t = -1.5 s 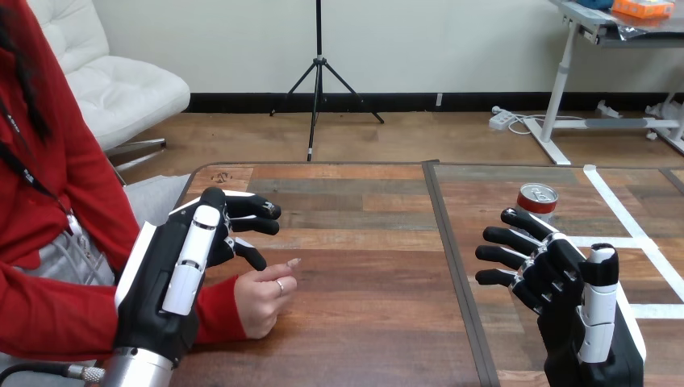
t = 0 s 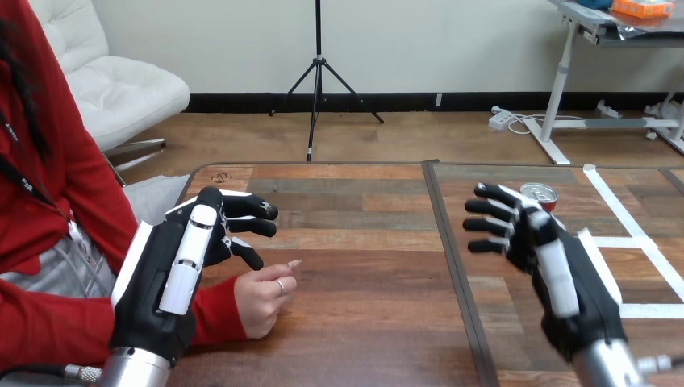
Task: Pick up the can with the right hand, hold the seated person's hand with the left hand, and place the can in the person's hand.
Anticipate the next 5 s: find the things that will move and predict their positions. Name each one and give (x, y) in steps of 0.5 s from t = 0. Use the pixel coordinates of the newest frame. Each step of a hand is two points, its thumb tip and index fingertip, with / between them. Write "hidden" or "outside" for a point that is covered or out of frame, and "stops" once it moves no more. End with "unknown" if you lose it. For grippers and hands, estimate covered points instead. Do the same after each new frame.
right robot hand: (532, 215)/(474, 189) (522, 191)/(483, 172) (512, 166)/(492, 156) (503, 150)/(497, 144) (493, 145)/(499, 141) (483, 140)/(500, 138) (476, 143)/(504, 136) (470, 149)/(509, 134) (477, 166)/(520, 154) (480, 182)/(527, 175) (481, 182)/(527, 177)

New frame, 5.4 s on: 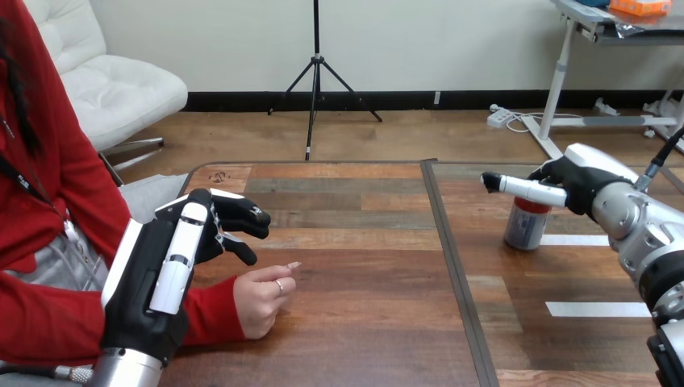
red and silver can: (528, 217) (530, 223) (532, 231) (534, 239) stops
right robot hand: (483, 180)/(529, 177) (484, 175)/(531, 177) (486, 173)/(532, 187) (487, 171)/(532, 196) (489, 160)/(532, 184) (491, 140)/(532, 165) (497, 128)/(532, 155) (504, 125)/(534, 152) (505, 141)/(537, 157) (499, 185)/(540, 173) (494, 218)/(541, 188)

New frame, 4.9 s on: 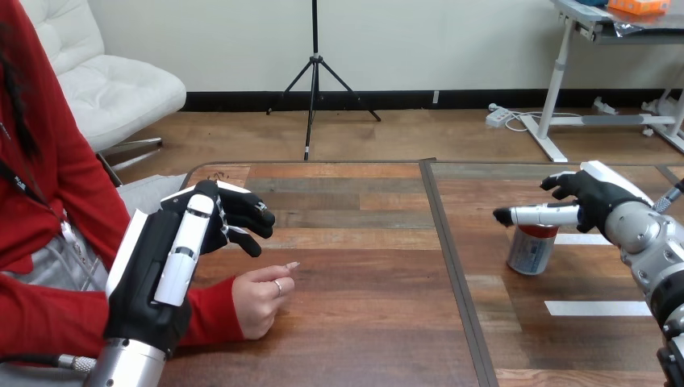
left robot hand: (206, 184)/(273, 220) (206, 184)/(273, 220) (206, 184)/(273, 220) (208, 185)/(275, 221) (207, 185)/(273, 222) (204, 186)/(270, 222) (201, 187)/(266, 221) (200, 187)/(266, 221) (201, 187)/(266, 222) (229, 208)/(271, 226) (274, 263)/(268, 241)
right robot hand: (494, 215)/(541, 186) (495, 229)/(541, 195) (495, 241)/(535, 201) (502, 252)/(538, 204) (512, 255)/(540, 207) (519, 255)/(539, 210) (518, 252)/(536, 213) (514, 251)/(535, 214) stops

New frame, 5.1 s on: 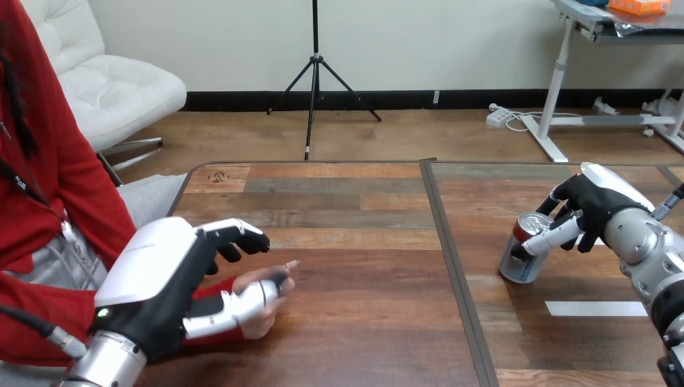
left robot hand: (284, 276)/(267, 245) (285, 336)/(276, 254) (264, 353)/(269, 260) (245, 359)/(253, 264) (236, 358)/(242, 262) (229, 356)/(233, 259) (223, 356)/(226, 257) (226, 352)/(228, 255) (228, 342)/(230, 253) (230, 333)/(233, 254) (234, 324)/(239, 260)
person's hand: (297, 263)/(292, 283) (299, 264)/(293, 283) (298, 265)/(292, 284) (299, 265)/(293, 285) (305, 271)/(297, 289) (312, 278)/(301, 293) (326, 290)/(310, 305) (329, 291)/(314, 305) (331, 292)/(317, 306) (334, 293)/(319, 307) (337, 293)/(322, 306)

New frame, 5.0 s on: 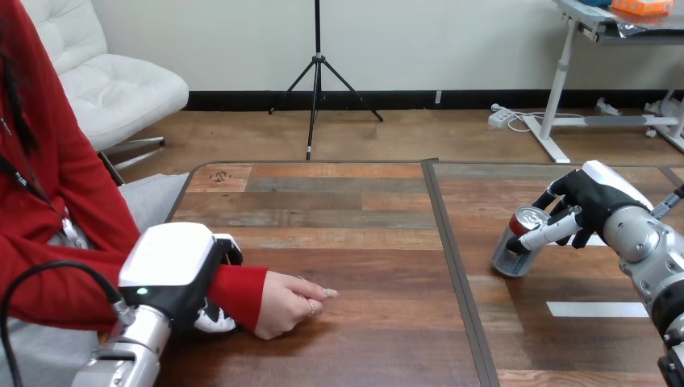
red and silver can: (520, 242) (520, 242) (520, 241) (519, 241) (518, 241) (517, 238) (514, 235) (511, 234) (506, 233) (496, 233) (489, 235)
left robot hand: (234, 324)/(239, 260) (236, 321)/(240, 262) (238, 318)/(240, 262) (238, 317)/(239, 260) (237, 317)/(237, 258) (238, 319)/(235, 258) (246, 322)/(235, 258) (250, 317)/(238, 251) (252, 310)/(238, 241) (256, 307)/(240, 237) (259, 307)/(243, 237)
right robot hand: (508, 245)/(530, 207) (508, 245)/(530, 207) (507, 245)/(530, 207) (506, 245)/(530, 207) (506, 244)/(529, 206) (504, 242)/(528, 204) (502, 239)/(526, 202) (499, 238)/(522, 201) (493, 237)/(515, 199) (484, 238)/(506, 199) (477, 240)/(498, 201)
person's hand: (337, 293)/(322, 306) (338, 289)/(323, 302) (339, 284)/(324, 298) (338, 280)/(324, 293) (335, 276)/(323, 289) (335, 275)/(324, 289) (336, 272)/(333, 284) (339, 261)/(348, 284) (339, 246)/(358, 279) (337, 239)/(365, 280) (337, 237)/(371, 282)

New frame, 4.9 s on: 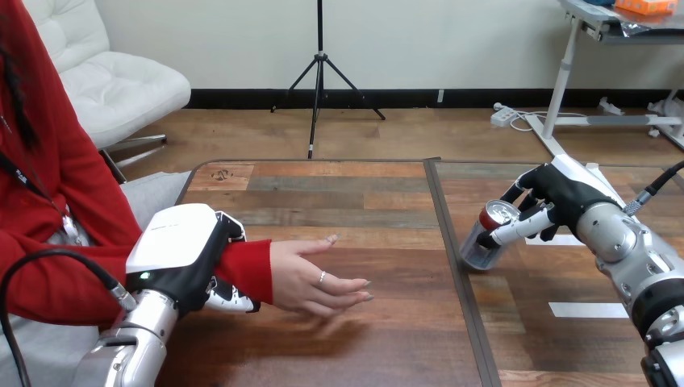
red and silver can: (489, 234) (485, 237) (482, 238) (479, 238) (477, 236) (473, 234) (471, 233) (466, 233) (457, 230) (443, 220) (430, 205)
left robot hand: (259, 307)/(243, 237) (263, 307)/(247, 237) (270, 298)/(254, 230) (277, 290)/(261, 223) (286, 282)/(268, 216) (294, 273)/(275, 208) (301, 266)/(282, 202) (306, 262)/(286, 199) (309, 263)/(289, 199) stops
right robot hand: (478, 239)/(499, 201) (473, 243)/(495, 203) (471, 243)/(492, 204) (468, 242)/(489, 204) (465, 241)/(485, 201) (461, 238)/(480, 199) (459, 238)/(478, 198) (454, 238)/(473, 198) (445, 236)/(464, 195) (432, 226)/(451, 183) (420, 211)/(439, 168)
person's hand: (337, 237)/(370, 282) (339, 236)/(374, 283) (345, 227)/(381, 273) (352, 219)/(388, 263) (358, 212)/(396, 254) (366, 202)/(405, 244) (373, 194)/(413, 233) (378, 191)/(417, 229) stops

